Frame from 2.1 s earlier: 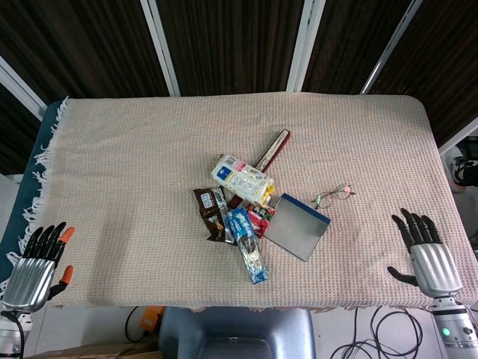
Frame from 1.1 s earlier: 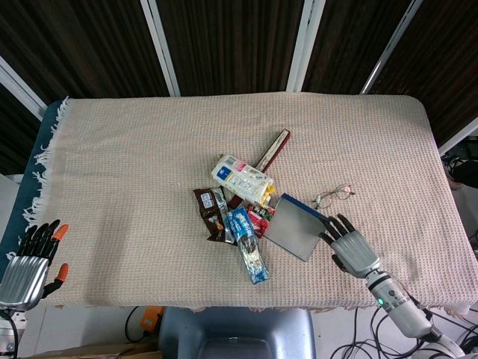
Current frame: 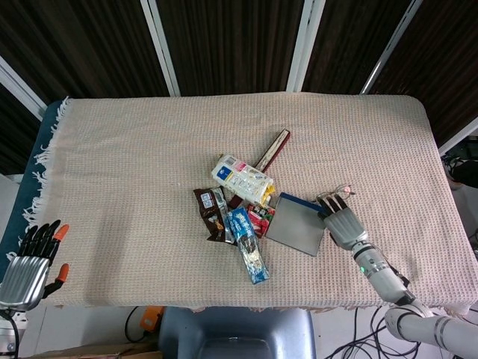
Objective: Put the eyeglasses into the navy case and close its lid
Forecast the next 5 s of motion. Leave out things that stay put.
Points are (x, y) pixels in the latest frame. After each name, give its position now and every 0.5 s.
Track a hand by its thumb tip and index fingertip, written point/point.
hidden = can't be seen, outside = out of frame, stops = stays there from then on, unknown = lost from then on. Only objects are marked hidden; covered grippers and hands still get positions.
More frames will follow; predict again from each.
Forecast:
wire-rimmed eyeglasses: (334, 196) (338, 191) (337, 188) (336, 188) (336, 188) (336, 188) (336, 188) (336, 188) (335, 188) (335, 187) (339, 181)
navy glasses case: (297, 224) (302, 210) (302, 203) stops
left robot hand: (66, 265)/(67, 226) (68, 263)/(69, 224) (70, 263)/(72, 224) (74, 265)/(76, 226) (75, 264)/(79, 226) (75, 263)/(79, 225) (76, 264)/(80, 226) stops
right robot hand: (329, 232)/(319, 214) (320, 208)/(308, 190) (317, 197)/(305, 178) (342, 194)/(340, 171) (349, 186)/(350, 172) (339, 187)/(340, 177) (336, 187)/(338, 179) (335, 188)/(338, 180) (334, 188)/(336, 181) (334, 188)/(336, 182) (339, 183)/(341, 177)

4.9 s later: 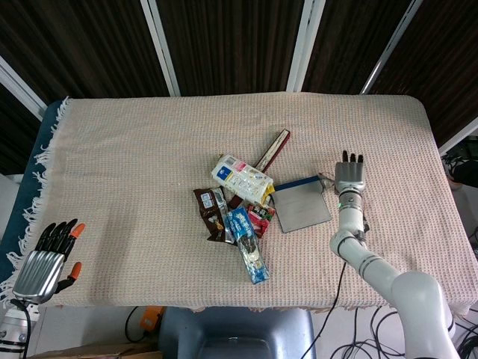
wire-rimmed eyeglasses: (337, 183) (348, 171) (331, 184) (308, 200) (296, 202) (290, 197) stops
right robot hand: (336, 185)/(338, 179) (349, 174)/(350, 168) (334, 184)/(333, 176) (308, 200)/(304, 192) (297, 202)/(292, 194) (292, 197)/(288, 190) (286, 197)/(282, 188) (290, 195)/(284, 179) (299, 204)/(290, 183) (309, 224)/(299, 205) (306, 228)/(295, 211)

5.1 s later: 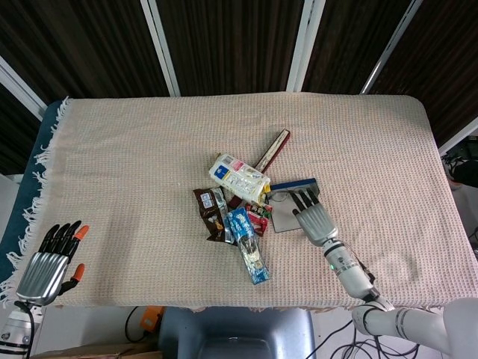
wire-rimmed eyeglasses: (287, 195) (286, 192) (285, 188) (285, 188) (291, 198) (300, 220) (301, 222) hidden hidden hidden hidden
navy glasses case: (296, 205) (295, 201) (293, 194) (292, 192) (296, 199) (304, 218) (305, 219) (303, 217) stops
right robot hand: (305, 228)/(294, 211) (303, 223)/(293, 206) (304, 216)/(294, 198) (303, 209)/(294, 191) (306, 215)/(298, 198) (318, 228)/(311, 212) (313, 223)/(306, 206) (308, 217)/(301, 198) (309, 208)/(301, 189) (325, 211)/(318, 180) (374, 242)/(370, 198)

